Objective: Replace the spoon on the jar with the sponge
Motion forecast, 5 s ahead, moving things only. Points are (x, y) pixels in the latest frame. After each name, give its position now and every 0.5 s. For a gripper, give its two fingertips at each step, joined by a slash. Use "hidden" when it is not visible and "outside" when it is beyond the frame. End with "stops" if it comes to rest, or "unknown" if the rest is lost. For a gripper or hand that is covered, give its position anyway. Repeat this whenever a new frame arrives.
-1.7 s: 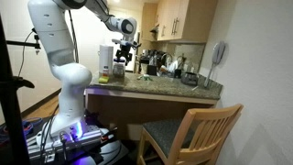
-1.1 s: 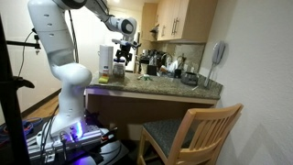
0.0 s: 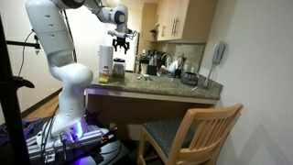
dark metal spoon: (119, 59) (119, 59) (119, 59) (119, 59) (119, 59) (119, 59) (117, 58) (120, 61) (128, 76) (130, 78) (133, 80)
gripper: (126, 54)/(117, 52) (127, 54)/(117, 53) (125, 55)/(116, 55) (122, 56)/(113, 56) (122, 59)/(113, 59) (119, 59)/(115, 58) (116, 58)/(115, 58) (121, 57)/(121, 56) (131, 54)/(130, 54) (131, 61)/(130, 61) (135, 65)/(129, 63)

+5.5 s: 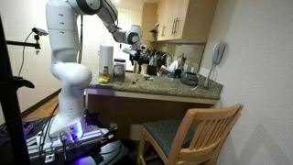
gripper: (140, 68)/(133, 65) (142, 72)/(136, 69) (147, 77)/(141, 74) (146, 78)/(141, 75) (146, 79)/(141, 75) (144, 79)/(139, 75) (145, 80)/(141, 76) (145, 80)/(140, 76) (142, 79)/(138, 75) (144, 77)/(139, 73) (143, 75)/(138, 72)

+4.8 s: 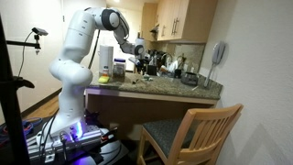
gripper: (143, 75)/(138, 72) (143, 77)/(138, 74) (144, 80)/(139, 77) (144, 80)/(142, 78) (144, 79)/(143, 79) (145, 75)/(144, 75) (146, 68)/(144, 67) (143, 76)/(138, 73) (144, 80)/(138, 76) (145, 80)/(140, 77) (145, 80)/(140, 78)

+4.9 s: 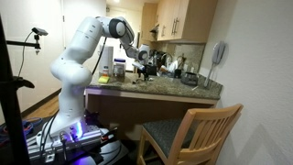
white plastic spoon: (147, 79) (147, 79) (146, 79) (144, 79) (143, 77) (142, 74) (133, 71) (129, 73) (129, 78) (130, 81) (131, 80)
gripper: (145, 80)/(140, 78) (145, 80)/(143, 79) (143, 80)/(142, 79) (144, 80)/(143, 80) (150, 74)/(149, 74) (146, 72)/(145, 72) (134, 70)/(133, 70) (127, 74)/(126, 74) (127, 81)/(126, 80) (130, 82)/(129, 81) (132, 81)/(129, 80)

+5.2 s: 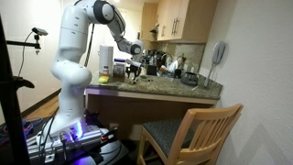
gripper: (134, 80)/(129, 78) (134, 72)/(126, 68) (130, 64)/(121, 59) (122, 66)/(113, 60) (112, 66)/(103, 60) (111, 72)/(100, 68) (110, 74)/(100, 70) (109, 76)/(99, 74) (107, 78)/(96, 76) stops

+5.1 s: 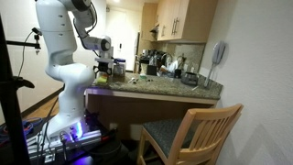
yellow sponge: (103, 80) (102, 80) (102, 79) (103, 78) (106, 74) (109, 70) (114, 58) (118, 51) (119, 51) (120, 53) (121, 54)
gripper: (108, 79)/(97, 78) (106, 80)/(96, 79) (104, 81)/(97, 80) (102, 81)/(100, 81) (108, 79)/(106, 78) (110, 68)/(108, 68) (114, 63)/(112, 62) (119, 50)/(116, 50) (120, 56)/(118, 56) (121, 55)/(119, 55) (122, 55)/(120, 55)

